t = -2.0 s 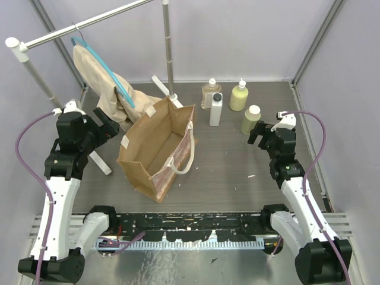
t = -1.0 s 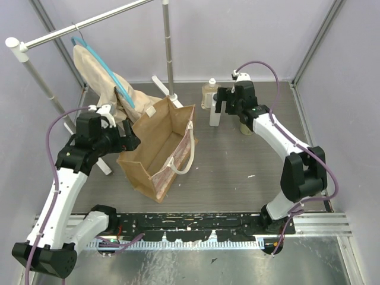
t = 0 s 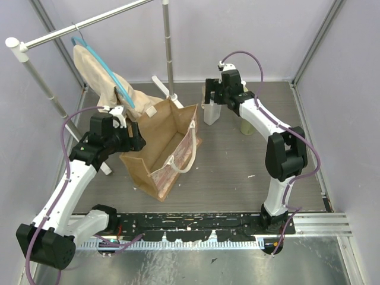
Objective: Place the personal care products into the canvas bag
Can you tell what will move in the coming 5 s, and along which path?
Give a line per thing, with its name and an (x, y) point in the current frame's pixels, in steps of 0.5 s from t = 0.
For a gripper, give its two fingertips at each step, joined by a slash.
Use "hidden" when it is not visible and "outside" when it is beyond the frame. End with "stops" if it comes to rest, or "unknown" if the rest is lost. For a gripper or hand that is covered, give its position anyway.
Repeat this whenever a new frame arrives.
white bottle with dark cap: (213, 109) (212, 110) (211, 110) (211, 110) (212, 109) (213, 111) (216, 114) (212, 106) (201, 95) (190, 93) (180, 114)
left gripper: (135, 123)/(144, 144) (136, 136)/(141, 144) (137, 141)/(140, 144) (138, 141)/(140, 145) (138, 142)/(140, 145) (138, 142)/(140, 146) (138, 142)/(140, 146) (138, 142)/(141, 146) (139, 142)/(142, 146) stops
right gripper: (207, 103)/(220, 105) (201, 105)/(215, 108) (195, 106)/(213, 110) (200, 106)/(215, 108) (203, 107)/(215, 108) (203, 109)/(216, 110) (207, 114)/(220, 115) (208, 107)/(220, 109) (201, 93)/(211, 103) (191, 91)/(203, 103) (180, 111)/(192, 121)

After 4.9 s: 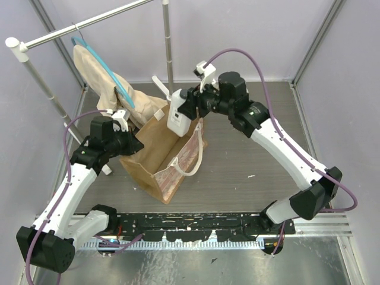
white bottle with dark cap: (180, 112) (180, 122) (179, 125) (180, 131) (181, 132) (185, 133) stops
right gripper: (180, 109)/(193, 119) (178, 120)/(190, 128) (177, 126)/(187, 133) (178, 132)/(188, 139) (178, 133)/(188, 141) (179, 127)/(188, 137) (190, 106)/(197, 118) (215, 98)/(225, 103) (233, 105)/(246, 105) (239, 113)/(252, 113) (241, 116)/(254, 116)

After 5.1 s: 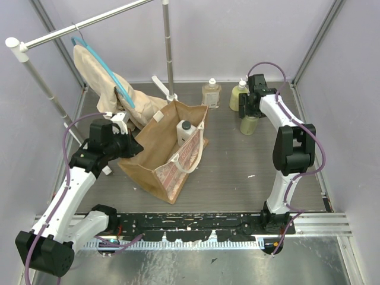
green bottle with cream cap: (250, 121) (245, 116) (209, 95) (179, 125) (171, 137) (172, 140) (175, 144) (176, 147) stops
right gripper: (241, 117)/(254, 116) (239, 113)/(252, 114) (209, 94)/(223, 108) (175, 122)/(188, 129) (166, 134)/(178, 138) (166, 138)/(178, 139) (169, 142)/(181, 138) (172, 145)/(182, 139) (171, 146)/(182, 139) (171, 146)/(182, 139) (169, 137)/(182, 130)

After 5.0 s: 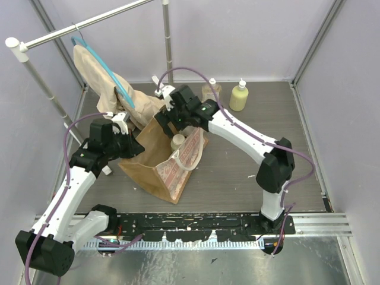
yellow-green pump bottle: (239, 96) (239, 96) (239, 96) (239, 96) (239, 96) (239, 96) (237, 97) (216, 95) (197, 98) (185, 129) (168, 143)
right gripper: (169, 137)/(182, 129) (200, 100)/(213, 96) (226, 82)/(239, 82) (227, 88)/(240, 88) (234, 87)/(243, 88) (233, 89)/(243, 89) (233, 90)/(242, 90) (214, 93)/(223, 93) (196, 99)/(205, 99) (184, 126)/(194, 125) (168, 141)/(177, 140)

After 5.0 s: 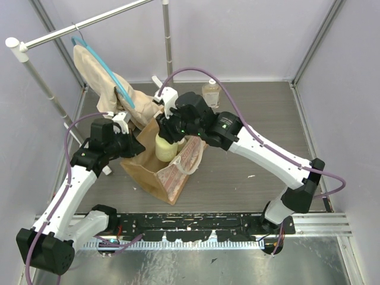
yellow-green pump bottle: (167, 144) (167, 151) (171, 155) (172, 158) stops
right gripper: (166, 142)/(176, 141) (166, 149)/(175, 147) (170, 153)/(177, 149) (171, 156)/(180, 150) (171, 153)/(181, 145) (181, 128)/(194, 121) (210, 88)/(226, 87) (216, 82)/(229, 85) (214, 82)/(226, 85) (214, 84)/(226, 84) (213, 90)/(226, 88)

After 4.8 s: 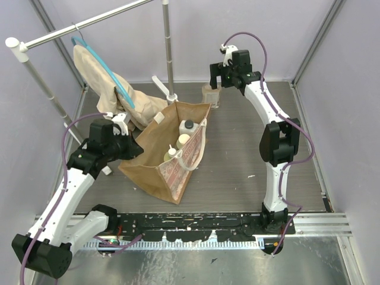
clear bottle with white cap: (211, 94) (211, 94) (211, 94) (211, 94) (211, 94) (212, 95) (214, 97) (198, 93) (176, 115) (157, 154) (159, 161)
right gripper: (213, 88)/(226, 87) (213, 93)/(225, 89) (212, 96)/(224, 92) (207, 94)/(218, 91) (210, 93)/(217, 91) (212, 93)/(218, 91) (214, 92)/(221, 90) (199, 87)/(208, 89) (177, 110)/(187, 115) (156, 154)/(166, 161) (158, 159)/(167, 166)

